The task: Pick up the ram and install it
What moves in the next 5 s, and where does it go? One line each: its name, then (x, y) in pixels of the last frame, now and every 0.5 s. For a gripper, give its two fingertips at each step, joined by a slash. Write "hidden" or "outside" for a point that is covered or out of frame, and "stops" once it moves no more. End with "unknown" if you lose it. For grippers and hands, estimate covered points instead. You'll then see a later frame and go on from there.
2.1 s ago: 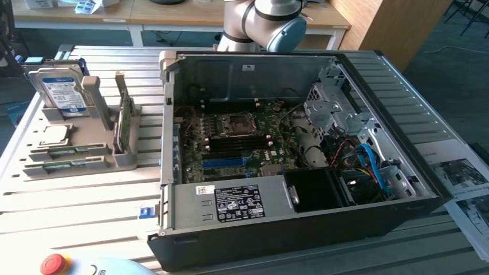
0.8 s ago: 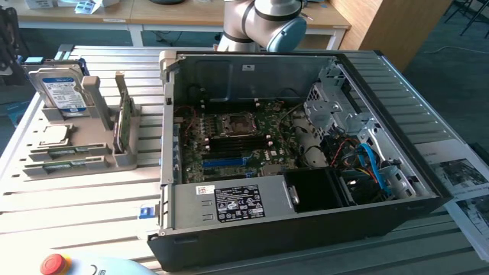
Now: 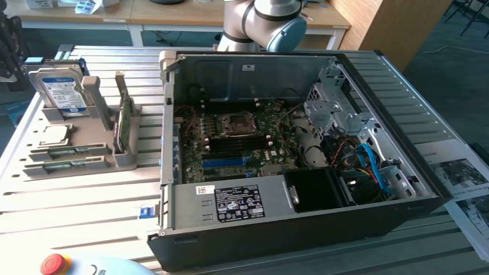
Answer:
gripper: (24, 92)/(24, 92) (26, 96)/(26, 96) (29, 99)/(29, 100) (31, 103)/(31, 103) (33, 107)/(33, 107) (35, 110)/(35, 111) (37, 114)/(37, 114) (39, 117)/(39, 117) (41, 121)/(41, 121) stops

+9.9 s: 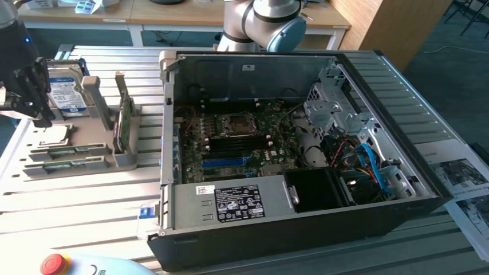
gripper: (49, 122)/(47, 127) (50, 123)/(48, 129) (52, 125)/(49, 130) (52, 126)/(50, 131) (52, 126)/(50, 131) (52, 127)/(49, 133) (51, 129)/(49, 134) (51, 130)/(48, 136) stops

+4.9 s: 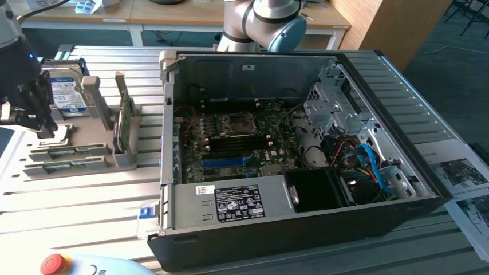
gripper: (52, 133)/(50, 138) (54, 134)/(51, 140) (55, 137)/(53, 142) (57, 139)/(55, 145) (58, 141)/(56, 147) (60, 143)/(57, 149) (61, 145)/(59, 151) (62, 147)/(60, 152) (63, 148)/(61, 153) stops

